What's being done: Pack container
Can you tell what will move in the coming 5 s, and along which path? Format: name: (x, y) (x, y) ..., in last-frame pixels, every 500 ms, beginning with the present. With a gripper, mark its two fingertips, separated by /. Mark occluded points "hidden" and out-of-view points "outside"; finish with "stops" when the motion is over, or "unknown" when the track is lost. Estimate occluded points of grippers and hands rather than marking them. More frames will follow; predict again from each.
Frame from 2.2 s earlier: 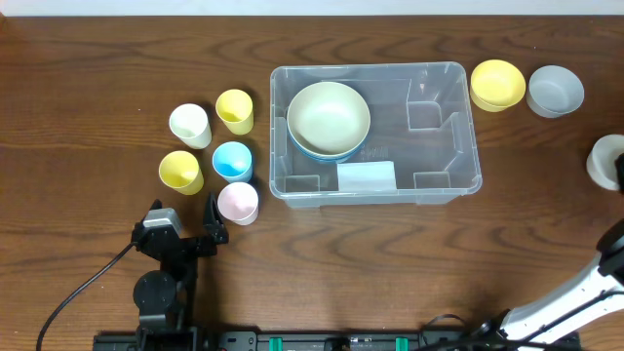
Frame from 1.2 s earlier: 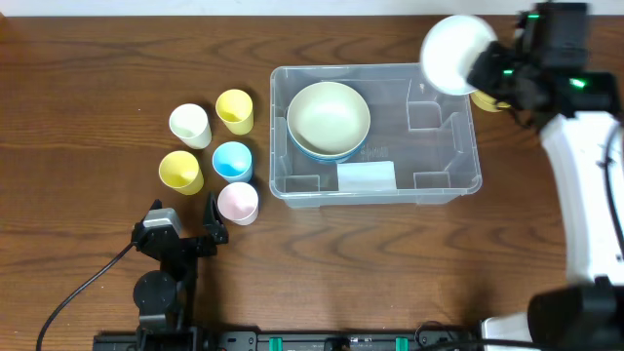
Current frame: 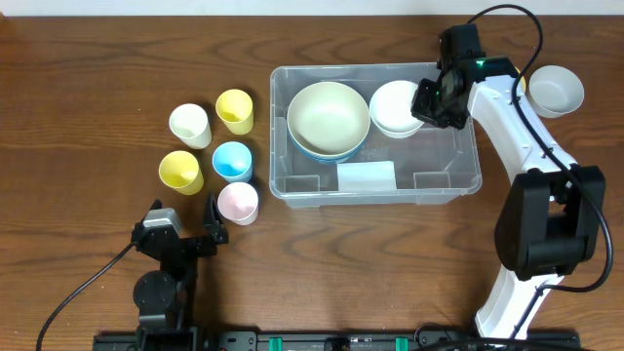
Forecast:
small white bowl: (398, 109) (401, 113) (405, 117) stops
small grey bowl: (555, 92) hidden hidden hidden (555, 92) (553, 92) (553, 92) (553, 92) (556, 102) (571, 120) (509, 78)
robot's right gripper: (420, 114)/(424, 116) (417, 113)/(427, 117) (412, 91)/(440, 101) (556, 16)/(603, 50) (569, 83)/(600, 117) (551, 102)/(579, 131) (553, 106)/(580, 134) (554, 110)/(581, 138) (570, 127)/(577, 135) (589, 143)/(589, 143) outside

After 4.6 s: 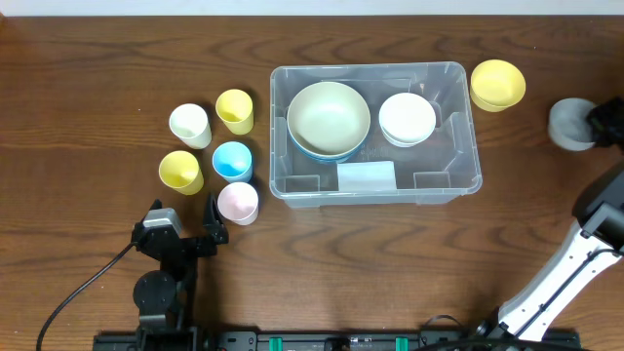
small grey bowl: (574, 124) (493, 67) (422, 55) (406, 89) (408, 105) (407, 115) stops
small yellow bowl: (497, 86) (497, 86) (497, 86) (497, 86) (497, 86) (497, 86) (497, 86) (497, 86) (497, 90) (496, 96) (511, 67)
robot's right gripper: (599, 142)/(599, 142) (589, 12)/(589, 12) (434, 72)/(434, 72) (431, 96)/(431, 96) (433, 113)/(433, 114) (422, 111)/(441, 116) (421, 68)/(448, 74) (529, 24)/(576, 52) (503, 91)/(535, 117) (507, 114)/(515, 120) (545, 80)/(545, 80)

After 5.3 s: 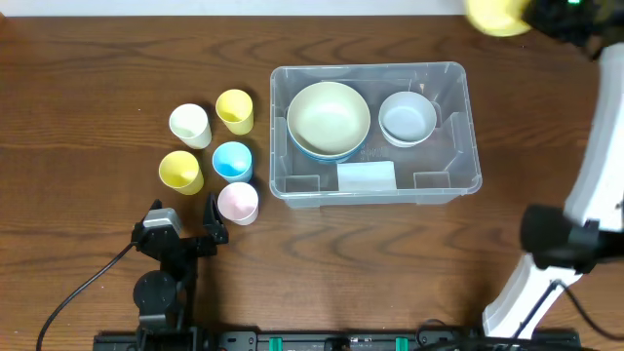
small yellow bowl: (500, 5) (404, 67) (399, 108) (407, 114) stops
robot's right gripper: (516, 8)/(517, 9) (429, 80)/(430, 80) (420, 102)/(429, 103) (428, 101)/(434, 103) (402, 107)/(403, 107) (384, 113)/(386, 114) (388, 104)/(390, 105) (394, 108)/(398, 108) (393, 115)/(395, 116) (393, 113)/(395, 114) (388, 119)/(389, 119)

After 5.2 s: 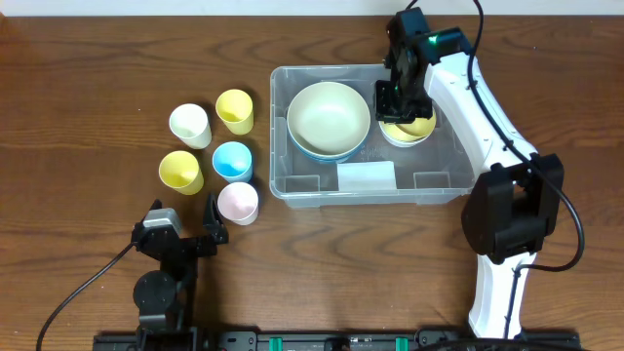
robot's left gripper: (160, 201)/(209, 195) (160, 201)/(209, 195) (160, 201)/(209, 195) (160, 201)/(209, 195) (160, 201)/(209, 195) (160, 201)/(209, 195) (160, 201)/(209, 195) (160, 201)/(209, 195) (161, 198)/(210, 192) (141, 174)/(197, 167) (130, 179)/(174, 153)
robot's right gripper: (386, 119)/(388, 119) (387, 115)/(390, 116) (386, 117)/(390, 118) (387, 119)/(390, 120) (382, 96)/(416, 99) (515, 72)/(569, 97) (546, 108)/(589, 140) (528, 129)/(569, 159) stops

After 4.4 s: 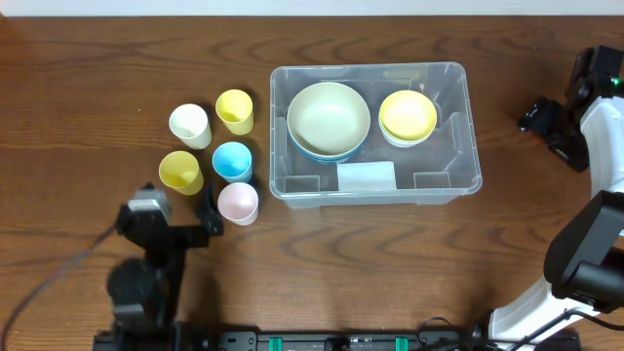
yellow cup: (181, 173) (181, 173) (181, 173) (181, 173) (179, 180) (171, 175) (179, 134) (232, 133) (285, 133) (299, 139) (309, 154)
robot's left gripper: (151, 183)/(205, 178) (142, 163)/(190, 144) (127, 194)/(165, 163) (146, 215)/(181, 184) (158, 204)/(169, 194) (160, 187)/(161, 186) (174, 136)/(175, 135) (274, 126)/(275, 126) (279, 130)/(281, 130) (283, 138)/(284, 138) (300, 156)/(301, 156)

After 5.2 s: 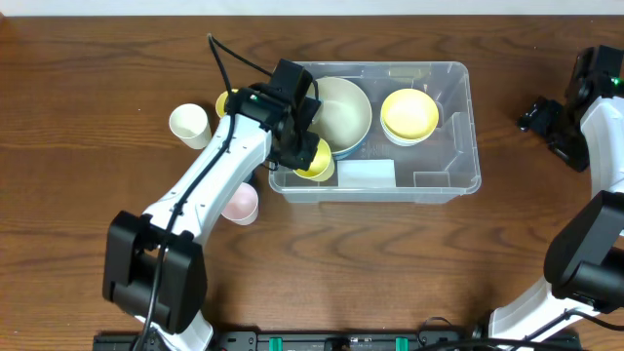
yellow cup: (313, 160) (308, 166) (312, 170) (319, 175) stops
white cup: (190, 126) (190, 126) (190, 126) (190, 126) (190, 126) (190, 126) (190, 126) (188, 130) (184, 137) stops
robot's left gripper: (300, 157)/(300, 158) (295, 165)/(296, 165) (291, 168)/(296, 170) (289, 163)/(300, 167) (243, 103)/(281, 114) (143, 119)/(198, 109) (140, 140)/(186, 124) (142, 154)/(183, 136) (160, 144)/(174, 138) (167, 153)/(180, 147) (170, 152)/(177, 149)

